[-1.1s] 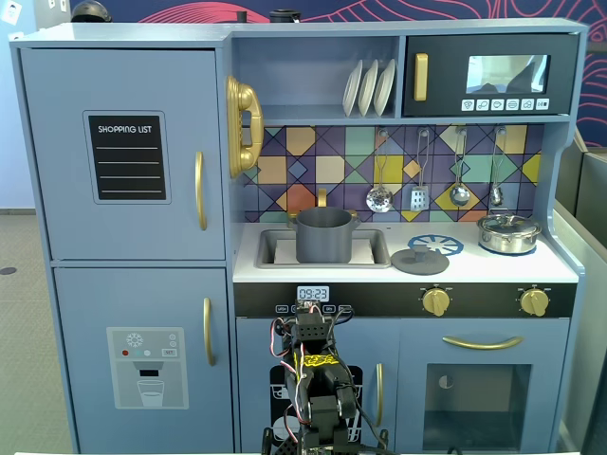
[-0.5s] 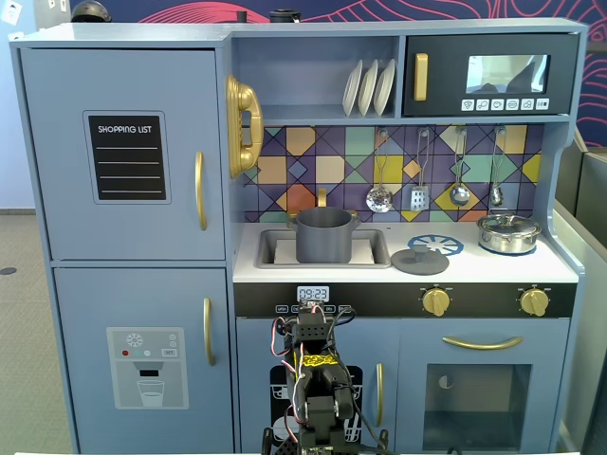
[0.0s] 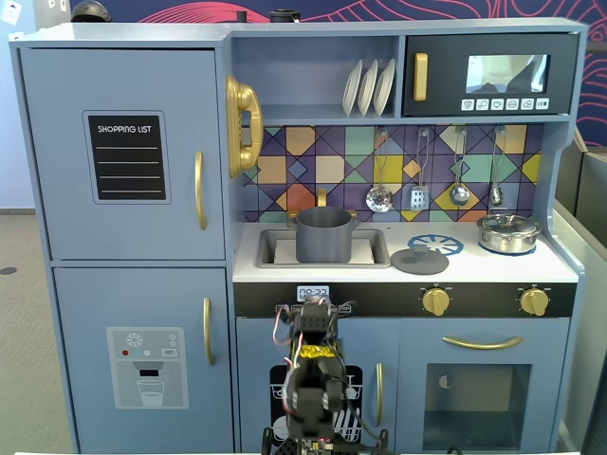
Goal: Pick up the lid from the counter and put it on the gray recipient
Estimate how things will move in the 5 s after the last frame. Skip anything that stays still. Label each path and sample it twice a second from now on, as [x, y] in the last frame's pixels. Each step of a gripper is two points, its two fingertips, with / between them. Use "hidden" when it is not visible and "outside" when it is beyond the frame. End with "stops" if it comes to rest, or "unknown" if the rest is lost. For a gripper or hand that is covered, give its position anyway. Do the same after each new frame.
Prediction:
gray pot lid: [420, 261] [420, 261] [420, 261] [420, 261] [420, 261] [424, 261] [427, 261] [431, 261] [416, 234] [371, 205] [332, 204]
black robot gripper: [322, 329]/[316, 329] [366, 296]/[355, 294] [400, 261]/[382, 262] [419, 252]/[396, 254] [432, 256]/[406, 257] [432, 255]/[412, 256] [433, 253]/[417, 254] [434, 252]/[423, 253] [420, 226]/[409, 227] [375, 197]/[364, 198] [338, 195]/[327, 195]

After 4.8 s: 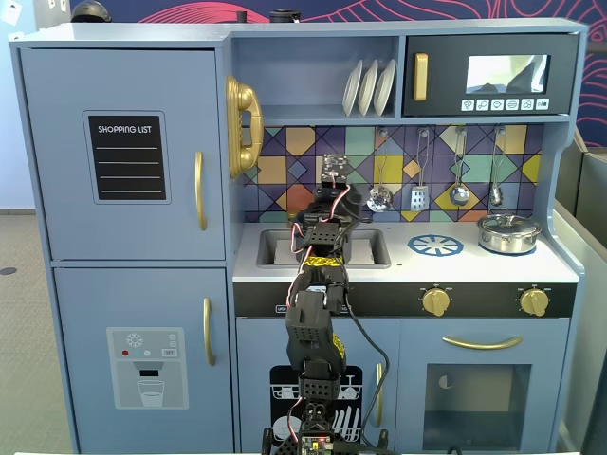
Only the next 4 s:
gray pot lid: [338, 202] [324, 208] [325, 212] stops
black robot gripper: [343, 193]/[332, 193] [330, 198]/[319, 198] [331, 203]/[319, 203] [333, 206]/[318, 206] [340, 207]/[317, 207] [345, 209]/[320, 209] [324, 289]/[314, 289] [321, 315]/[313, 315] [320, 330]/[313, 330]

